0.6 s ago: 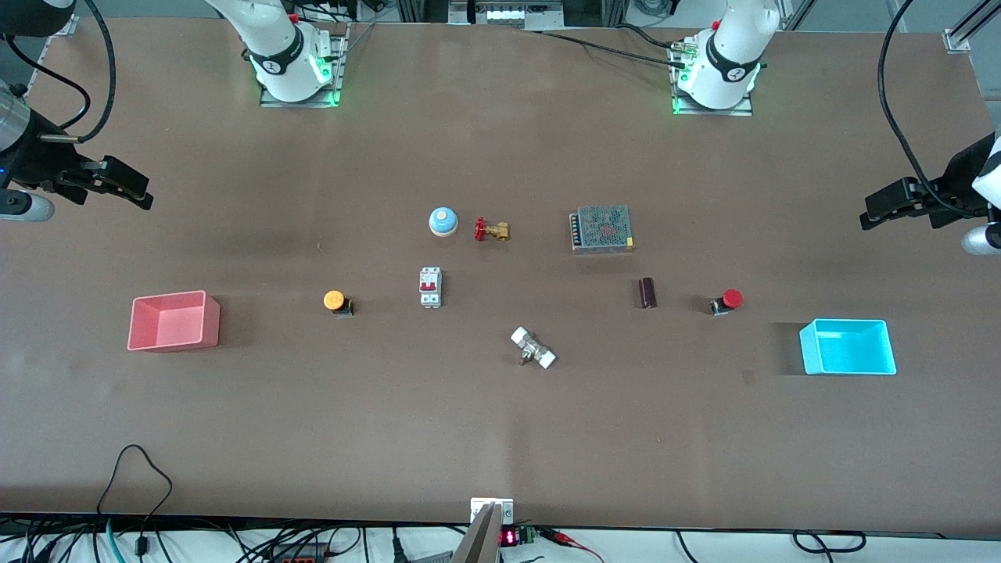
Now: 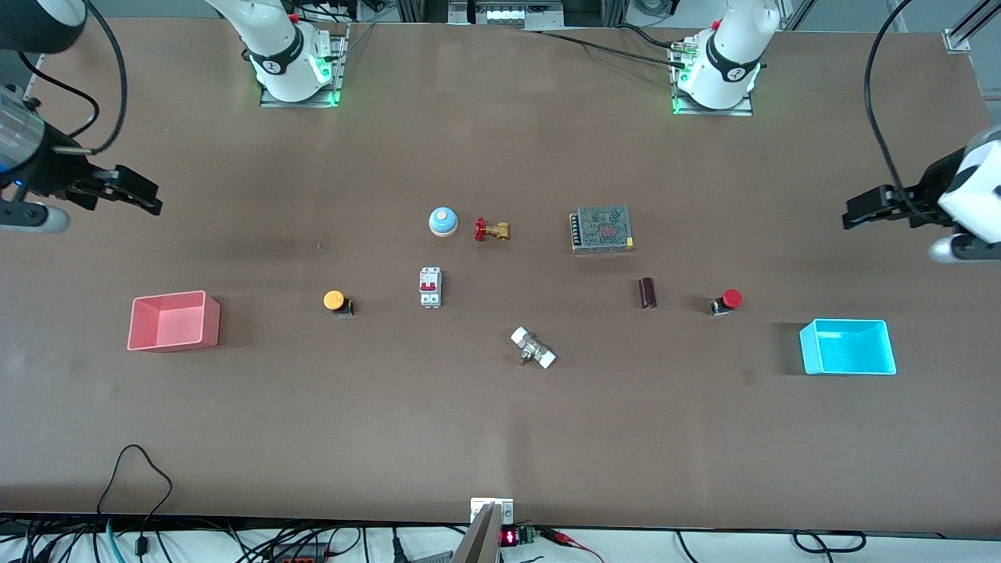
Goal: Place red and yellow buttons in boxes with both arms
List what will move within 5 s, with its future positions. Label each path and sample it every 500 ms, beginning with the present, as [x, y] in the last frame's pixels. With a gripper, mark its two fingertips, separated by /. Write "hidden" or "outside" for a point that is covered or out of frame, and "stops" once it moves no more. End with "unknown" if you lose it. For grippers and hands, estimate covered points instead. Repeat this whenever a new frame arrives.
red push button: [727, 302] [727, 302] [727, 302] [727, 302] [727, 302] [727, 302] [727, 302] [727, 302] [794, 308] [866, 316] [867, 338]
robot's left gripper: [846, 223]/[907, 222] [770, 264]/[819, 265] [747, 277]/[793, 278] [726, 293]/[769, 294] [710, 293]/[751, 294] [710, 296]/[748, 296] [713, 298]/[738, 298] [718, 299]/[733, 299] [812, 291]/[830, 291] [861, 310]/[878, 309] [857, 334]/[874, 334]
robot's right gripper: [96, 205]/[155, 209] [146, 225]/[202, 226] [152, 226]/[207, 226] [154, 227]/[209, 228] [189, 251]/[239, 251] [271, 279]/[316, 277] [294, 302]/[338, 300] [306, 307]/[348, 305] [309, 306]/[351, 304] [320, 307]/[347, 306] [326, 308]/[342, 307]

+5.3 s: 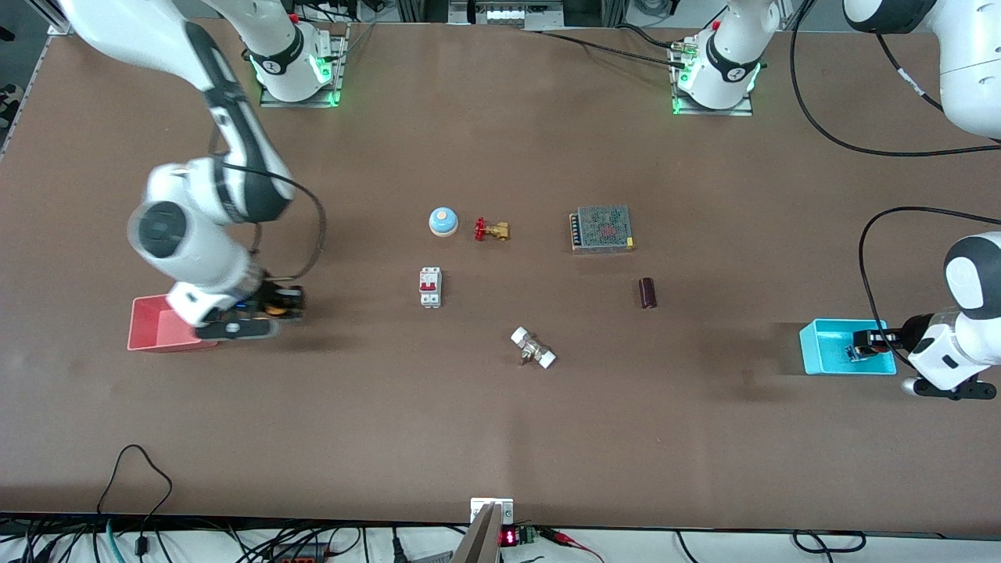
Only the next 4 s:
yellow push button: [283, 305] [189, 307] [158, 320] [168, 328] stops
robot's left gripper: [857, 342]/[875, 343] [844, 342]/[860, 342] [840, 342]/[856, 343] [838, 344]/[854, 345] [837, 350]/[877, 352] [890, 344]/[948, 350] [858, 288]/[920, 293] [865, 235]/[927, 233] [861, 234]/[924, 232]
robot's right gripper: [271, 312]/[289, 311] [137, 305]/[155, 302] [153, 329]/[170, 326] [164, 334]/[180, 331] [166, 333]/[183, 330] [157, 332]/[193, 326] [132, 323]/[176, 314] [73, 261]/[132, 249] [86, 201]/[149, 187]

